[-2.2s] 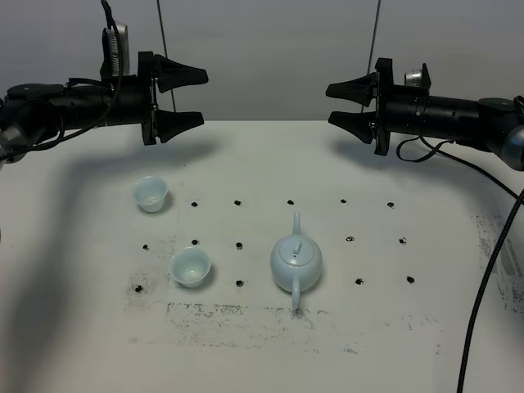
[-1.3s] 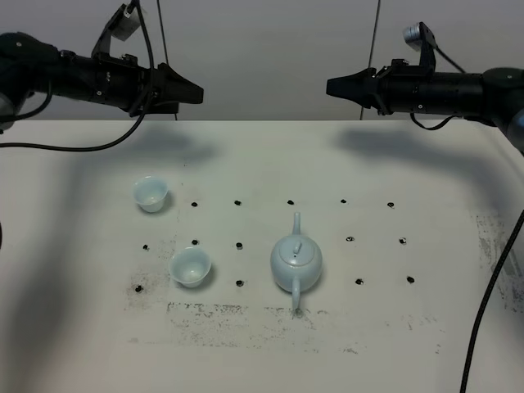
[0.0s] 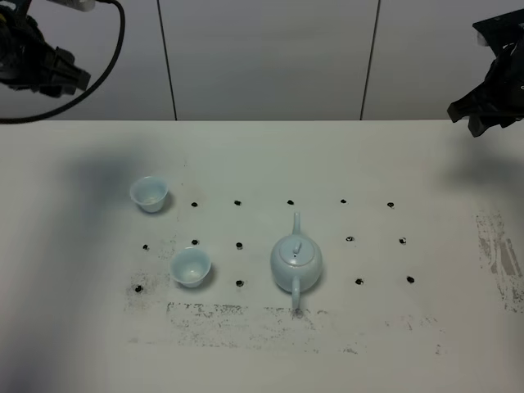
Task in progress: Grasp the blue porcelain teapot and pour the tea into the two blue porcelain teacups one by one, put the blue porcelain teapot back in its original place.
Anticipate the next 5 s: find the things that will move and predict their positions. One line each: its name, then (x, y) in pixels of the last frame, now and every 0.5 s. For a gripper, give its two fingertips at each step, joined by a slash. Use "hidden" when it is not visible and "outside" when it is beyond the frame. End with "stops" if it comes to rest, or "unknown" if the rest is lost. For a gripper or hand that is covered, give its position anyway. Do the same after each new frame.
left gripper: (72, 72)/(53, 88) (18, 143)/(0, 156) outside outside outside outside outside outside outside outside outside
right gripper: (475, 133)/(504, 124) (495, 122)/(519, 117) (495, 131)/(518, 126) (494, 137)/(517, 132) (494, 130)/(517, 127) (494, 131)/(517, 127) (494, 133)/(517, 129) (461, 166)/(482, 158) (406, 220)/(424, 207) (352, 274)/(365, 256) (303, 288)/(320, 270)

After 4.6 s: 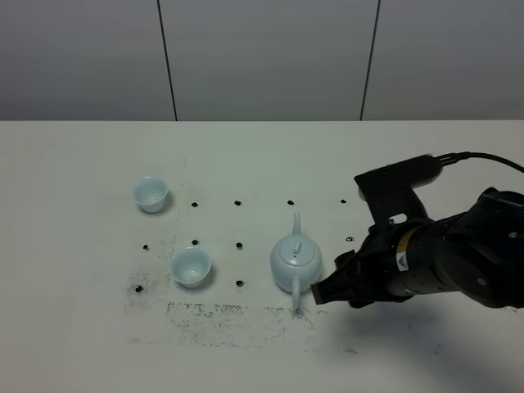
right gripper: (341, 285)/(354, 265) (294, 289)/(311, 271) (284, 300)/(300, 284) (296, 298)/(309, 284) (317, 293)/(329, 279) (318, 293)/(332, 277) (311, 289)/(328, 272) (307, 287)/(326, 269) (309, 288)/(327, 270) (312, 285)/(325, 272) (314, 274)/(319, 269)

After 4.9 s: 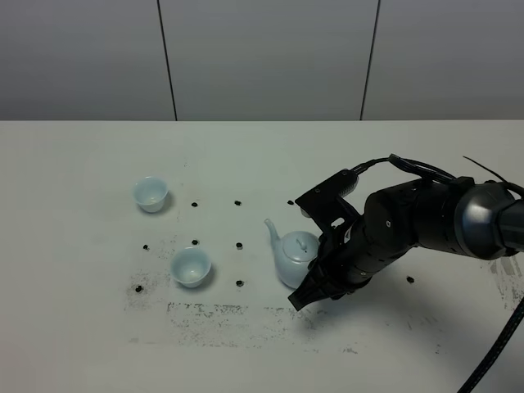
pale blue porcelain teapot: (299, 260) (295, 249) (285, 230) (255, 203) (218, 179) (198, 167) (193, 163) (189, 163) (188, 157) stops
right gripper: (315, 277)/(320, 272) (312, 266)/(317, 261) (303, 246)/(308, 241) (275, 215)/(279, 210) (240, 185)/(243, 179) (221, 169)/(223, 163) (216, 163)/(216, 157) (212, 163)/(211, 157) (210, 156)/(209, 150) (207, 154)/(205, 148) (207, 154)/(204, 149)

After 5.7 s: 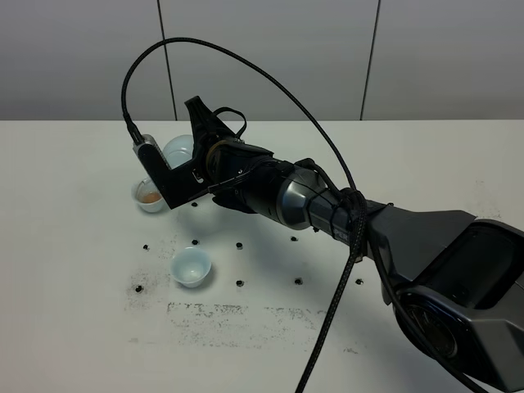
pale blue porcelain teapot: (184, 157) (187, 154) (189, 151) (192, 148) (192, 149) (193, 151) (187, 163) (188, 163) (197, 188) (218, 199) (240, 210)
right gripper: (206, 154)/(202, 149) (208, 151)/(205, 146) (210, 148)/(207, 143) (212, 145)/(209, 140) (212, 145)/(209, 140) (214, 149)/(212, 143) (210, 163)/(210, 158) (214, 166)/(217, 160) (220, 193)/(224, 188) (243, 198)/(245, 193) (266, 203)/(266, 198)

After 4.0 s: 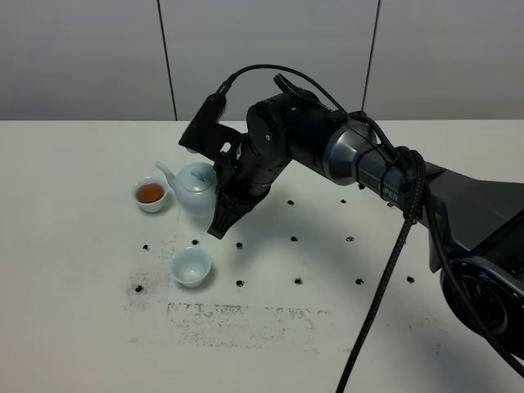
pale blue porcelain teapot: (197, 188) (218, 199) (240, 210) (249, 215) (241, 214) (234, 220) (231, 221) (230, 217) (229, 215) stops
right gripper: (220, 193)/(224, 188) (243, 198)/(245, 193) (266, 203)/(266, 198) (276, 204)/(274, 198) (266, 200)/(263, 195) (257, 204)/(254, 199) (253, 204)/(249, 199) (251, 200)/(247, 195) (249, 197)/(245, 193) (248, 194)/(243, 190) (246, 192)/(242, 188)

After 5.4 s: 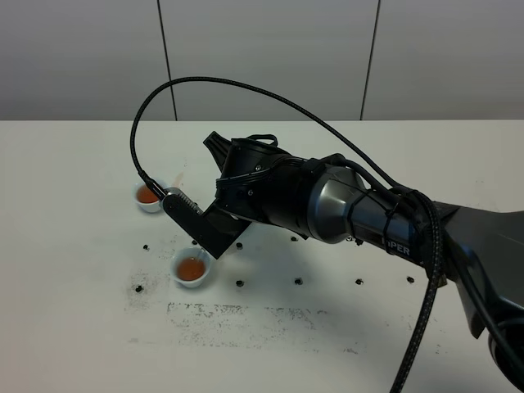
pale blue porcelain teapot: (229, 210) (227, 210) (225, 209) (226, 221) (218, 219) (244, 226) (250, 248) (245, 269) (248, 267) (286, 257) (317, 247)
right gripper: (246, 191)/(242, 187) (244, 191)/(239, 187) (242, 190)/(237, 186) (248, 203)/(244, 198) (247, 208)/(246, 201) (267, 234)/(271, 228) (269, 266)/(274, 261) (262, 289)/(267, 284) (264, 287)/(269, 282) (302, 276)/(308, 271) (333, 266)/(338, 261)

